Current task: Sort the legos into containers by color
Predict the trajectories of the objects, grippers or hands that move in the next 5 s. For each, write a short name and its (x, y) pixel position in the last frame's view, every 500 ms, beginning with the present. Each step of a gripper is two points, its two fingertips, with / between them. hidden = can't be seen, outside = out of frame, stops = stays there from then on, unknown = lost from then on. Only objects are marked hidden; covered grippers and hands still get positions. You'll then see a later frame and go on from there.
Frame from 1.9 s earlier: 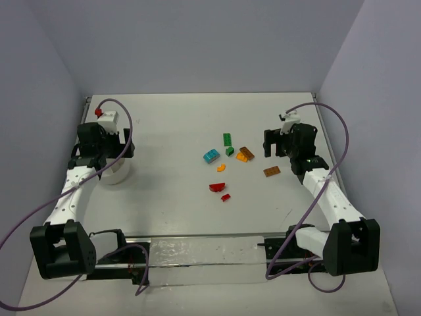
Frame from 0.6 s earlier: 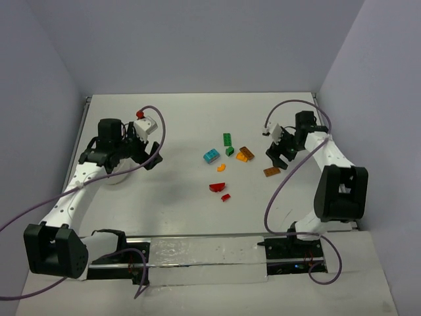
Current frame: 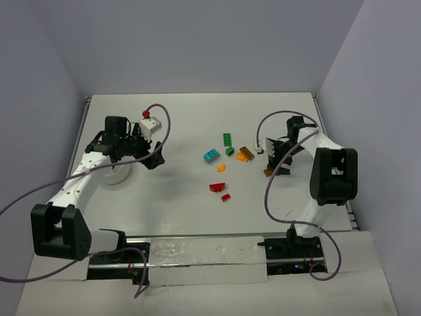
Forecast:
flat brown lego plate: (272, 171) (272, 171) (253, 156) (230, 144) (196, 142) (191, 141) (171, 137) (103, 144) (84, 153) (88, 154) (92, 158)
robot's left gripper: (151, 148)/(164, 161) (152, 147)/(165, 160) (148, 145)/(164, 154) (154, 134)/(170, 136) (174, 139)/(184, 138) (183, 143)/(188, 142) (171, 136)/(171, 136) (94, 140)/(94, 140) (81, 153)/(81, 153) (86, 151)/(87, 151) (88, 154)/(92, 153)
robot's right gripper: (275, 175)/(274, 157) (275, 179)/(272, 166) (270, 175)/(269, 168) (221, 146)/(224, 139) (196, 147)/(199, 140) (190, 149)/(193, 142) (186, 156)/(197, 136) (204, 145)/(218, 129) (206, 145)/(219, 130) stops

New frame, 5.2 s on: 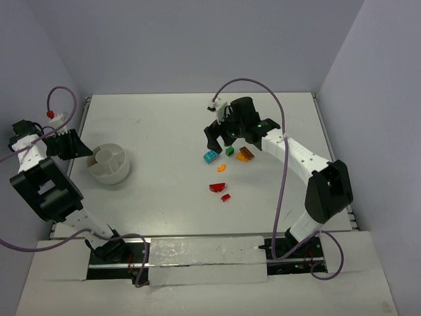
flat brown lego plate: (247, 153) (247, 153) (247, 153) (246, 153) (245, 154) (225, 159) (203, 165) (194, 175) stops
robot's left gripper: (87, 153)/(92, 152) (78, 127)/(95, 129) (93, 126)/(109, 129) (93, 126)/(109, 129) (95, 125)/(111, 128) (136, 123)/(144, 135) (170, 137)/(170, 154) (182, 158)/(179, 171) (186, 168)/(182, 179) stops
robot's right gripper: (208, 146)/(222, 132) (233, 146)/(248, 134) (240, 156)/(251, 148) (245, 155)/(252, 151) (242, 157)/(247, 155) (220, 150)/(222, 148) (199, 165)/(197, 163) (193, 177)/(192, 177) stops

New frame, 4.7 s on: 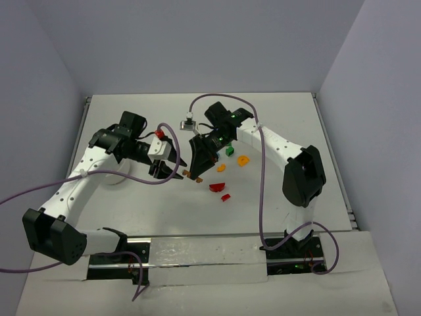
flat brown lego plate: (192, 176) (192, 176) (193, 174) (180, 176) (119, 160) (75, 151) (79, 155) (89, 156) (93, 157) stops
robot's left gripper: (187, 166)/(184, 177) (188, 168)/(184, 178) (189, 172)/(188, 175) (176, 175)/(176, 177) (104, 150)/(106, 150) (72, 152)/(74, 152) (76, 155)/(79, 154) (86, 155)/(89, 155) (87, 154)/(94, 153) (77, 139)/(93, 138) (94, 137)/(109, 140)
robot's right gripper: (190, 178)/(189, 177) (190, 178)/(189, 177) (191, 177)/(188, 177) (196, 160)/(197, 157) (213, 142)/(226, 131) (216, 143)/(230, 132) (216, 148)/(230, 136) (216, 150)/(229, 138) (215, 150)/(228, 139) (219, 161)/(230, 149) (219, 190)/(224, 176)

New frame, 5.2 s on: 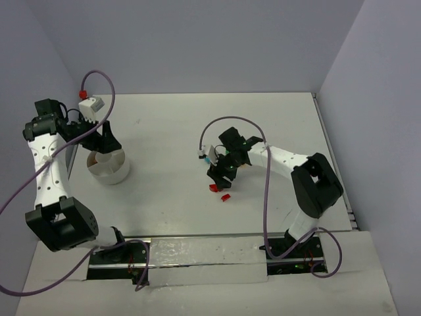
red half-round lego brick: (217, 187) (217, 187) (213, 186) (187, 155) (168, 154) (162, 153) (159, 152) (139, 153) (113, 164) (104, 165) (103, 167)
robot's left gripper: (107, 140)/(121, 145) (112, 136)/(126, 142) (121, 143)/(132, 148) (134, 150)/(144, 149) (147, 147)/(155, 141) (155, 151)/(162, 145) (158, 149)/(161, 147) (129, 148)/(135, 148) (107, 160)/(114, 160) (99, 159)/(106, 160) (98, 164)/(105, 163)
robot's right gripper: (218, 189)/(221, 176) (217, 193)/(218, 185) (214, 192)/(215, 187) (185, 162)/(187, 157) (166, 161)/(169, 155) (160, 159)/(162, 153) (159, 159)/(162, 153) (173, 163)/(184, 145) (187, 160)/(199, 145) (191, 160)/(203, 145) (192, 160)/(203, 145)

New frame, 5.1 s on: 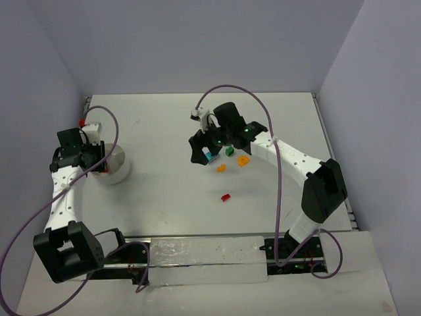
small red lego brick: (226, 197) (226, 197) (226, 197) (226, 197) (226, 197) (225, 198) (220, 194) (196, 175) (183, 172) (180, 174) (180, 174)
robot's left gripper: (99, 164)/(105, 163) (94, 163)/(111, 162) (90, 146)/(108, 147) (100, 148)/(118, 149) (101, 147)/(119, 149) (102, 147)/(119, 149) (108, 145)/(124, 147) (143, 154)/(150, 161) (169, 170)/(171, 178) (176, 170)/(177, 177) (179, 173)/(179, 175)
robot's right gripper: (192, 160)/(203, 145) (202, 166)/(213, 151) (221, 193)/(229, 180) (227, 201)/(227, 188) (227, 201)/(225, 188) (227, 204)/(224, 195) (224, 201)/(223, 197) (190, 172)/(190, 169) (182, 174)/(181, 171) (179, 179)/(179, 176) (179, 179)/(178, 176)

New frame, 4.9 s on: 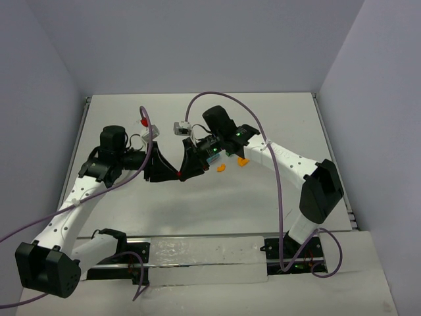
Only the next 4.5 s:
small red lego brick: (180, 174) (179, 173) (143, 157) (103, 169) (101, 169) (103, 172) stops
robot's left gripper: (179, 172)/(179, 176) (177, 172)/(178, 173) (146, 157)/(147, 158) (101, 160)/(104, 160) (99, 162)/(101, 162) (97, 165)/(107, 166) (94, 154)/(108, 156) (98, 130)/(112, 135) (127, 136)/(136, 143) (129, 131)/(138, 137)
robot's right gripper: (179, 179)/(178, 176) (178, 179)/(177, 174) (180, 180)/(181, 165) (189, 176)/(193, 161) (193, 177)/(196, 161) (194, 176)/(198, 160) (204, 169)/(214, 155) (217, 159)/(228, 144) (226, 159)/(222, 140) (222, 160)/(214, 142)

